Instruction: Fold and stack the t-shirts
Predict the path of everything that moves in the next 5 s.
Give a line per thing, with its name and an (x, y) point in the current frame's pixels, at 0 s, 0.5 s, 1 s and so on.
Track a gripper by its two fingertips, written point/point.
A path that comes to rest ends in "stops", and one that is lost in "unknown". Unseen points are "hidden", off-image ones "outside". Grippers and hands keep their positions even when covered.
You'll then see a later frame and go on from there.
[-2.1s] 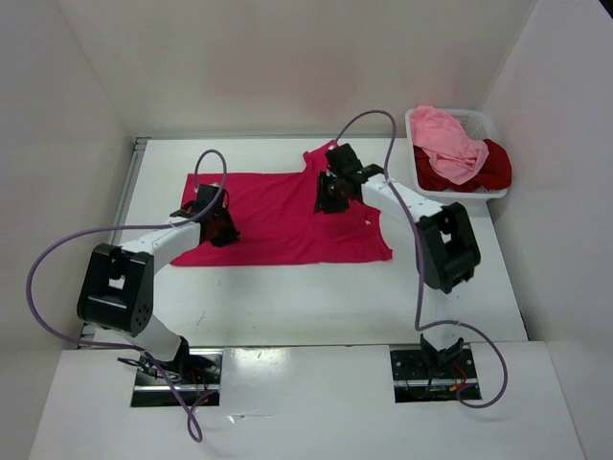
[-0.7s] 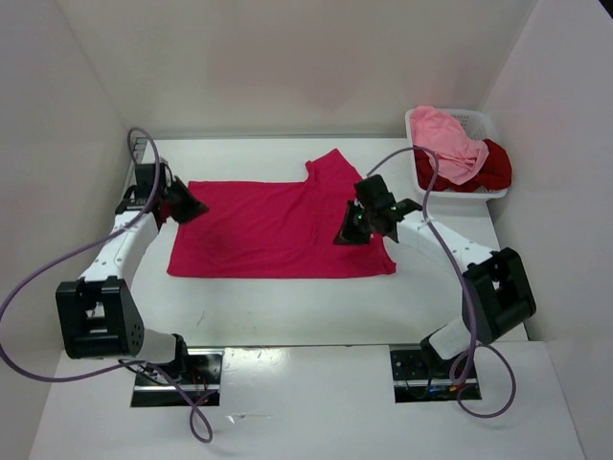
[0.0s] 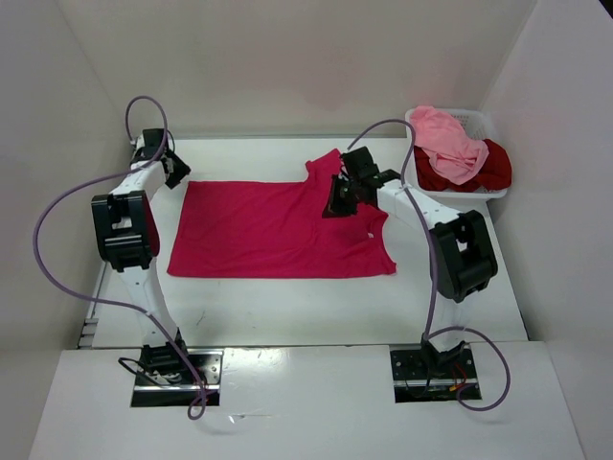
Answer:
crimson t-shirt: (286, 225) (286, 225) (286, 225) (286, 225) (286, 225) (286, 225) (286, 225) (285, 227) (283, 232) (282, 239) (282, 243)
robot's left gripper: (180, 181)/(187, 174) (184, 185)/(190, 180) (188, 183)/(191, 181) (190, 179)/(190, 179) (190, 179)/(190, 179) (195, 180)/(195, 180) (195, 179)/(195, 179) (192, 177)/(192, 177) (187, 193)/(187, 193) (176, 205)/(176, 205) (176, 222)/(176, 222)
robot's right gripper: (323, 215)/(323, 215) (317, 218)/(317, 218) (311, 206)/(312, 206) (319, 155)/(327, 157) (336, 145)/(347, 148) (333, 148)/(342, 152) (333, 151)/(333, 151) (339, 146)/(339, 146) (355, 188)/(355, 188) (370, 222)/(370, 222) (381, 249)/(381, 249)

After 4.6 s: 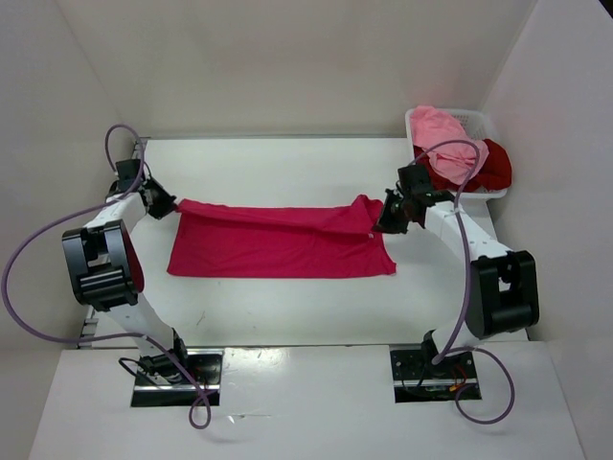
robot's left gripper: (176, 206)/(176, 206) (174, 228)/(175, 226) (176, 212)/(181, 207) (197, 226)/(201, 222) (193, 233)/(196, 229) (191, 230)/(194, 225) (179, 222)/(183, 218) (179, 230)/(184, 224) (182, 235)/(186, 229) stops
robot's right gripper: (374, 229)/(374, 229) (380, 247)/(382, 249) (357, 221)/(357, 221) (329, 225)/(338, 226) (329, 235)/(330, 235) (335, 254)/(335, 254) (319, 260)/(323, 262) (343, 233)/(344, 233) (341, 243)/(351, 246) (345, 251)/(347, 251) (336, 264)/(336, 264)

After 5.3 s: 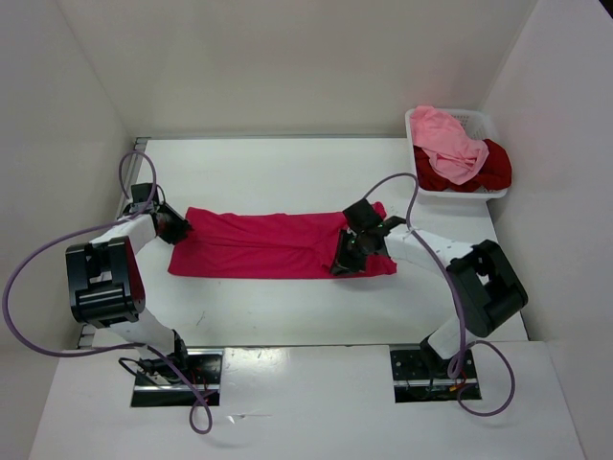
robot's left gripper: (187, 234)/(191, 229) (203, 220)/(207, 216) (211, 226)/(215, 222) (212, 212)/(216, 207) (202, 212)/(206, 208) (201, 212)/(204, 207) (195, 210)/(199, 206) (243, 208)/(249, 204) (232, 225)/(237, 221) (223, 222)/(227, 217) (233, 220)/(238, 215)
robot's right gripper: (330, 273)/(333, 274) (345, 249)/(345, 249) (353, 247)/(360, 250) (360, 209)/(370, 214) (365, 224)/(371, 226) (375, 233)/(375, 233) (377, 244)/(383, 248) (376, 226)/(376, 226) (372, 230)/(372, 230) (368, 209)/(371, 211) (305, 253)/(313, 254)

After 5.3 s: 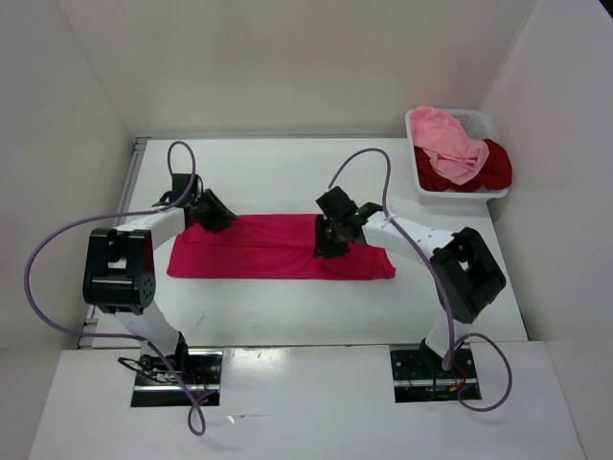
crimson t-shirt: (283, 246) (283, 246) (283, 246) (283, 246) (275, 239) (258, 216) (256, 214) (257, 214) (262, 221) (286, 236) (301, 243)
robot's left gripper: (233, 223)/(238, 218) (233, 224)/(238, 220) (233, 224)/(238, 220) (230, 210)/(233, 207) (241, 207)/(244, 205) (254, 208)/(255, 207) (238, 204)/(238, 204) (238, 214)/(238, 214) (245, 212)/(248, 210) (262, 195)/(272, 192) (280, 191)/(291, 188)
robot's right gripper: (315, 257)/(323, 257) (319, 266)/(321, 266) (308, 272)/(319, 272) (326, 242)/(326, 242) (333, 230)/(333, 230) (297, 166)/(297, 166) (285, 191)/(294, 193) (259, 242)/(269, 247) (264, 240)/(264, 240) (326, 252)/(326, 252) (342, 256)/(350, 258)

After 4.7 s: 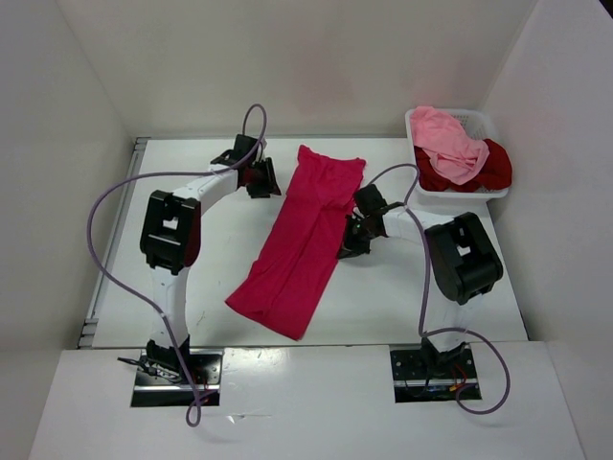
crimson t-shirt: (300, 242) (302, 243) (300, 238) (283, 227) (283, 227) (283, 227) (285, 227) (285, 227) (285, 230) (282, 236) (282, 221)
robot's left gripper: (270, 196)/(279, 193) (294, 184)/(302, 182) (297, 173)/(297, 173) (242, 191)/(260, 177) (234, 250)/(237, 248) (238, 276)/(241, 274) (243, 308)/(258, 300) (243, 313)/(255, 307) (254, 308)/(254, 308) (250, 332)/(250, 332) (250, 259)/(250, 259)
robot's right gripper: (338, 257)/(338, 257) (342, 254)/(349, 257) (342, 253)/(350, 256) (328, 255)/(340, 258) (315, 296)/(325, 299) (323, 305)/(323, 305) (323, 306)/(331, 308) (323, 309)/(330, 311) (327, 311)/(327, 311) (328, 318)/(328, 318) (319, 244)/(319, 244)

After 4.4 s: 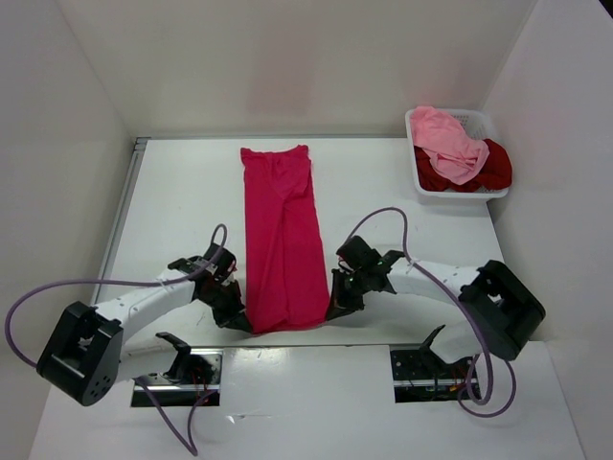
crimson t-shirt: (283, 240) (282, 224) (282, 209) (282, 203) (282, 203) (281, 204) (283, 219) (285, 231) stops
robot's left gripper: (251, 329)/(251, 329) (255, 274)/(255, 274) (249, 216)/(249, 216) (242, 210)/(244, 209) (248, 192)/(253, 188) (270, 254)/(274, 252) (261, 279)/(265, 277) (263, 267)/(267, 265) (261, 282)/(266, 279) (257, 284)/(262, 281) (244, 282)/(251, 277)
robot's right gripper: (326, 318)/(326, 318) (321, 261)/(321, 261) (318, 201)/(318, 201) (315, 202)/(315, 202) (314, 198)/(321, 199) (312, 245)/(312, 245) (310, 276)/(310, 276) (297, 255)/(297, 255) (286, 242)/(286, 242) (290, 214)/(290, 214) (316, 255)/(322, 256)

